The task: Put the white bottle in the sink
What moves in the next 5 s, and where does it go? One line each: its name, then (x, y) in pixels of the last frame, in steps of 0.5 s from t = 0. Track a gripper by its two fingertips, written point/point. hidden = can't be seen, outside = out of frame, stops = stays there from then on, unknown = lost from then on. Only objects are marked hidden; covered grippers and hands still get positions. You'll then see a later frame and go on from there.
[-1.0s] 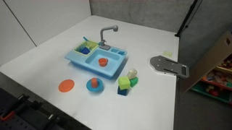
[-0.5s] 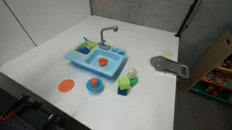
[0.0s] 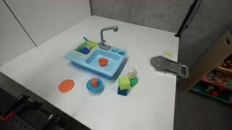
gripper: outside outside outside (60, 11)/(48, 8) (77, 27)/(67, 22) (103, 41)/(93, 34) (117, 44)/(107, 35) (123, 45)/(112, 36) (128, 53)/(119, 43) (136, 62)/(127, 53) (138, 71)/(129, 62)

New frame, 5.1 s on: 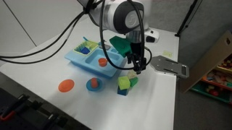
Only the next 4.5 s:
white bottle: (132, 74) (132, 74) (132, 74) (133, 72) (129, 66) (116, 57) (103, 47) (103, 48) (95, 47) (88, 46)
gripper: (138, 73)/(130, 64) (136, 78)/(129, 68) (134, 76)/(129, 69) (134, 74)/(132, 71) (134, 64)/(132, 61) (119, 50)/(117, 48) (103, 45)/(100, 43) (103, 46)/(101, 44) (96, 45)/(94, 43) (85, 42)/(82, 41)

